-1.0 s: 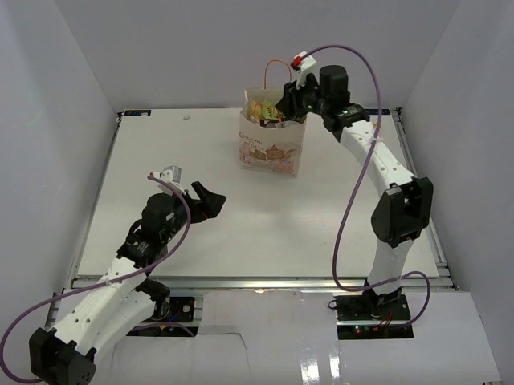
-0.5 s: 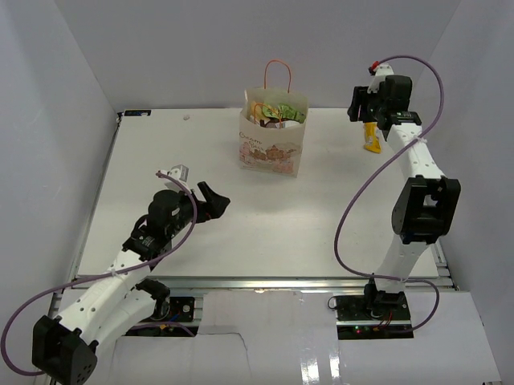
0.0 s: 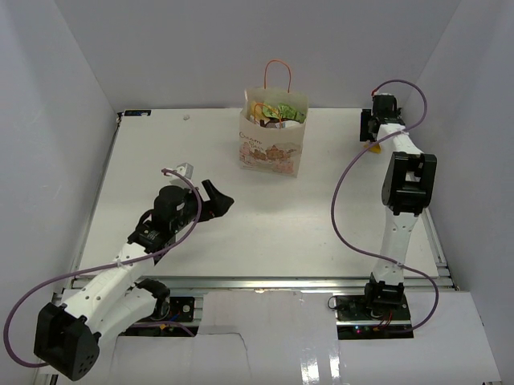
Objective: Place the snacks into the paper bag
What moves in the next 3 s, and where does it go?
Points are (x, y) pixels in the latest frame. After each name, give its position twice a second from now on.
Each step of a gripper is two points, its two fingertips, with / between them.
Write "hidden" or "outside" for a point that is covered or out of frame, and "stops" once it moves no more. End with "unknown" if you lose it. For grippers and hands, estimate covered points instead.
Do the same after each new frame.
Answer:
yellow snack packet: (371, 137) (371, 137) (358, 137) (324, 116) (289, 87) (278, 114) (278, 115)
robot's right gripper: (368, 139)/(387, 138) (367, 141)/(378, 141) (360, 149)/(364, 149) (341, 129)/(344, 128) (280, 88)/(283, 84) (282, 105)/(300, 88) (346, 152)/(371, 144)

